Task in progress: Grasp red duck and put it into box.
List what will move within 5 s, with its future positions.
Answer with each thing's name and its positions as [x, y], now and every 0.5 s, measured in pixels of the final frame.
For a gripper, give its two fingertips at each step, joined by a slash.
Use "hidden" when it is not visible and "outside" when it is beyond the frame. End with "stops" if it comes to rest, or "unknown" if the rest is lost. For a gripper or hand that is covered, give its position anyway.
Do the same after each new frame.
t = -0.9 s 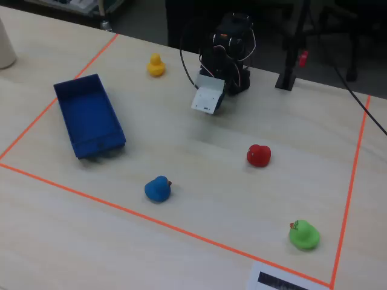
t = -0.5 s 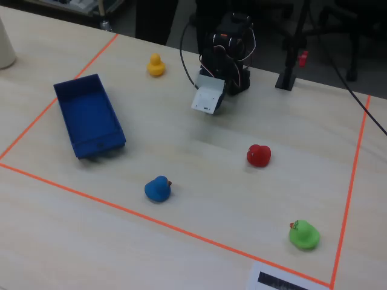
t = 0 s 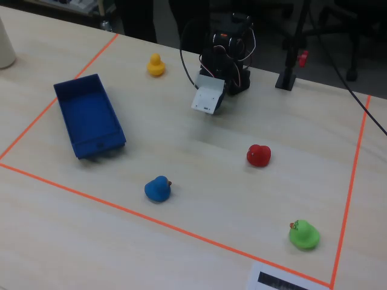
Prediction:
red rubber duck: [259, 156] [259, 156] [259, 156] [259, 156] [259, 156] [259, 156] [259, 156] [259, 156] [259, 156] [253, 157] [214, 144]
gripper: [209, 114]/[209, 114] [209, 114]/[209, 114] [209, 114]/[209, 114] [209, 114]/[209, 114] [209, 114]/[209, 114] [211, 115]/[211, 115] [230, 131]/[243, 131] [245, 139]/[261, 137] [249, 153]/[266, 151] [245, 161]/[259, 160] [235, 159]/[239, 159]

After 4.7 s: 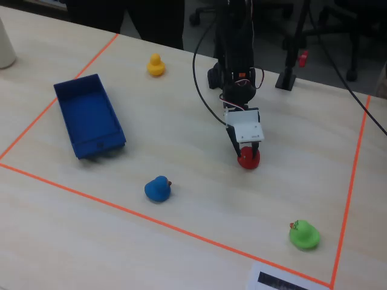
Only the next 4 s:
red rubber duck: [249, 158] [191, 135] [134, 112] [77, 89] [74, 99] [74, 108] stops
gripper: [242, 161]/[248, 161] [216, 147]/[220, 147] [95, 94]/[96, 96] [73, 87]/[73, 89] [69, 95]/[70, 98] [71, 90]/[71, 97] [165, 90]/[165, 90] [209, 113]/[209, 113] [209, 114]/[209, 114]

